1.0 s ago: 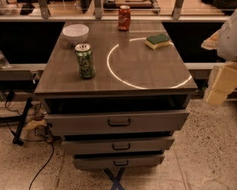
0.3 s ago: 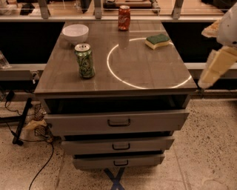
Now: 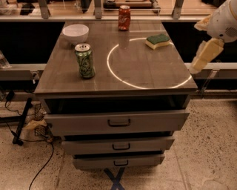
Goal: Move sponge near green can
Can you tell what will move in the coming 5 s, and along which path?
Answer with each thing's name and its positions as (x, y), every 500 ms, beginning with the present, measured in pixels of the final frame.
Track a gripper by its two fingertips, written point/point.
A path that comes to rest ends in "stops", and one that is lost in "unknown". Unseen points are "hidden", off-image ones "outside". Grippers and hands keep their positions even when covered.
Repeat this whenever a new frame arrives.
green and yellow sponge: (158, 41) (158, 41) (158, 41) (158, 41) (158, 41) (158, 41) (158, 41) (155, 40) (149, 36) (127, 45) (115, 55)
robot gripper: (191, 72)/(195, 26) (179, 55)/(189, 13) (178, 53)/(190, 10) (162, 46)/(181, 14) (153, 45)/(175, 22) (147, 45)/(170, 29) (146, 45)/(166, 33) (148, 44)/(160, 34) (144, 42)/(156, 29) (127, 53)/(130, 34) (116, 63)/(116, 42)

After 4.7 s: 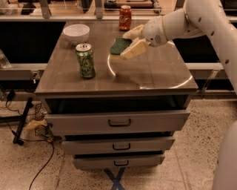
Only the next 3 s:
green and yellow sponge: (121, 49) (112, 58) (106, 63) (104, 65) (104, 68) stops
robot gripper: (121, 56)/(124, 36) (114, 66)/(113, 45) (109, 71)/(107, 49) (107, 73)/(105, 49) (110, 77)/(107, 44) (116, 73)/(116, 38) (129, 59)/(136, 24)

